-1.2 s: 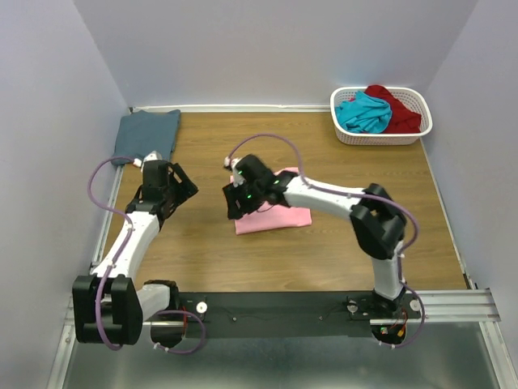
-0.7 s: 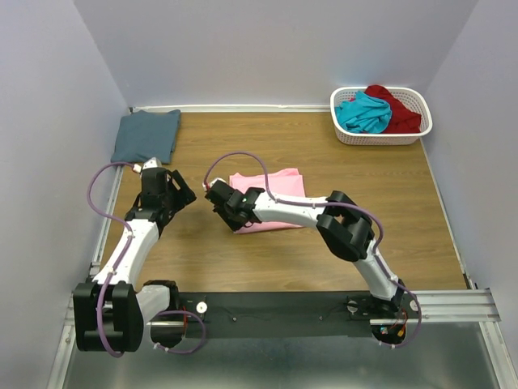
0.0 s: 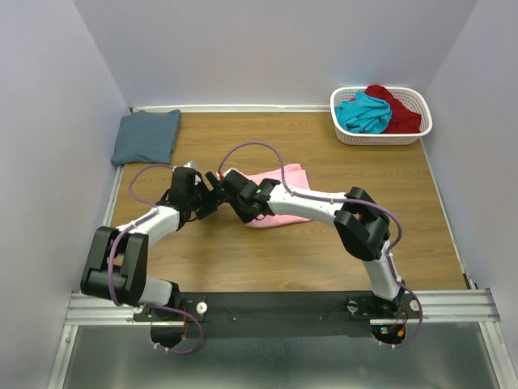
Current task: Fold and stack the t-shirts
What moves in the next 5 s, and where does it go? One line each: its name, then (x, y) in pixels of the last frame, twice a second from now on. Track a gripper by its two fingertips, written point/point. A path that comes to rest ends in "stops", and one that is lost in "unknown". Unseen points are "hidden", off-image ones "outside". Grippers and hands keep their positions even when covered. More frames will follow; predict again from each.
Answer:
folded pink t-shirt: (274, 198) (274, 199) (274, 201) (222, 165) (176, 136) (164, 133) (150, 133) (146, 136) stops
robot's left gripper: (218, 206)/(233, 195) (242, 203)/(254, 191) (247, 200)/(247, 200) (205, 148)/(205, 148) (159, 119)/(159, 119) (139, 112)/(139, 112) (121, 116)/(121, 116) (112, 121)/(131, 122) (157, 89)/(182, 86) (114, 154)/(143, 142) (84, 203)/(108, 182)
robot's right gripper: (245, 217)/(245, 217) (244, 217)/(244, 217) (242, 216)/(242, 216) (252, 221)/(271, 209) (267, 225)/(288, 211) (266, 227)/(287, 213) (264, 228)/(285, 214) (266, 227)/(287, 213) (308, 183)/(335, 180) (388, 150)/(419, 162) (409, 173)/(441, 183)

